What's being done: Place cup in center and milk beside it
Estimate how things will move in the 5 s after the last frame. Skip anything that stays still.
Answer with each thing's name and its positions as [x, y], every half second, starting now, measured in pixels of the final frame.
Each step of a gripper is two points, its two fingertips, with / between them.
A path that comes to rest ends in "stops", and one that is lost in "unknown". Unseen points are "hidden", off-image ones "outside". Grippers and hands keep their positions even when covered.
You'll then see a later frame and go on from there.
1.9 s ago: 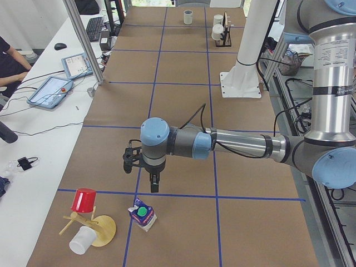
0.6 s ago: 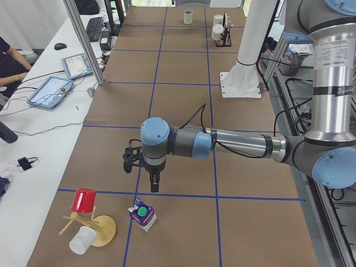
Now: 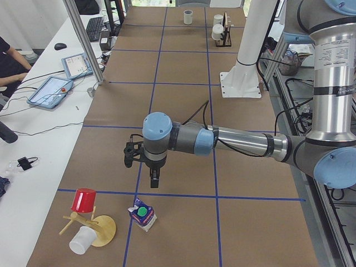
white mug: [188, 17] [188, 17] [188, 17] [188, 17] [188, 17] [188, 17] [188, 17] [187, 18] [187, 18] [176, 13] [166, 20]
right gripper: outside outside outside [178, 7]/[178, 5] [183, 9]/[183, 7] [184, 10]/[184, 8] [186, 12]/[186, 10] [186, 13]/[186, 11] [185, 13]/[185, 11] [175, 8]/[175, 7] [165, 14]/[165, 13]

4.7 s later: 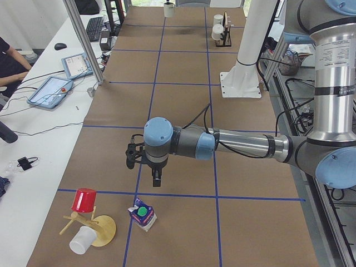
white mug: [169, 10] [164, 27] [159, 44] [154, 60] [155, 66] [156, 72] stops
left gripper: [157, 186]/[157, 180] [156, 187]/[156, 180] [156, 188]/[156, 181] [156, 189]/[156, 182] [156, 189]/[156, 183] [156, 190]/[156, 183] [154, 190]/[155, 183] [151, 189]/[154, 183] [144, 201]/[149, 194] [136, 210]/[144, 202] [125, 216]/[138, 206]
right gripper: [168, 5]/[168, 3] [163, 22]/[163, 20] [158, 38]/[158, 36] [153, 55]/[153, 53] [154, 61]/[154, 58] [155, 66]/[155, 64] [153, 64]/[153, 61] [149, 58]/[149, 55] [151, 47]/[151, 44] [152, 40]/[152, 37] [153, 40]/[153, 38]

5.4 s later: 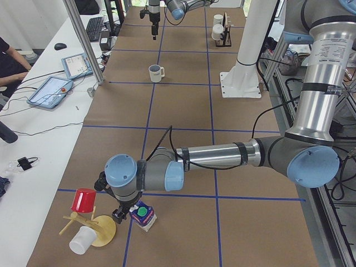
blue and white milk carton with green cap: [143, 216] [143, 216] [143, 216] [143, 216] [143, 216] [144, 216] [144, 216] [144, 216] [140, 209] [132, 193] [124, 159]
left gripper: [117, 221]/[132, 210] [119, 220]/[134, 209] [121, 218]/[135, 209] [123, 217]/[137, 208] [125, 219]/[138, 210] [127, 221]/[139, 210] [128, 222]/[139, 211] [128, 221]/[139, 210] [123, 212]/[135, 203] [114, 193]/[127, 185] [110, 154]/[121, 147]

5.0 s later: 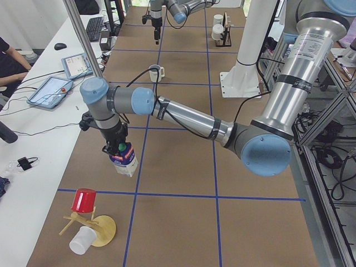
blue and white milk carton with green cap: [124, 159] [135, 128] [146, 96] [152, 80] [153, 78] stops
left gripper: [110, 154]/[121, 147] [126, 122]/[132, 116] [141, 90]/[143, 85] [149, 73]/[150, 69] [151, 71]/[151, 68] [152, 70]/[152, 66] [149, 80]/[150, 76] [146, 90]/[147, 86] [142, 107]/[144, 103] [138, 147]/[141, 142] [139, 183]/[141, 177]
right gripper: [157, 45]/[157, 42] [156, 40]/[156, 37] [155, 35]/[155, 32] [155, 32]/[155, 29] [155, 31]/[155, 28] [156, 29]/[156, 27] [157, 28]/[157, 25] [157, 26]/[157, 24] [158, 23]/[158, 21] [160, 17]/[160, 15] [163, 10]/[163, 8]

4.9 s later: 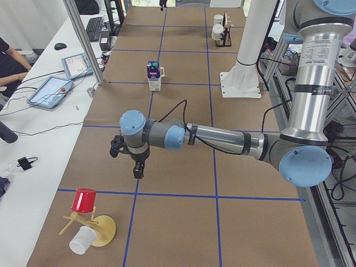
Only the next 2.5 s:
left gripper: [137, 178]/[140, 172] [142, 195]/[144, 188] stops
right gripper: [162, 11]/[162, 9] [166, 6]/[166, 4] [169, 6]/[169, 4] stops

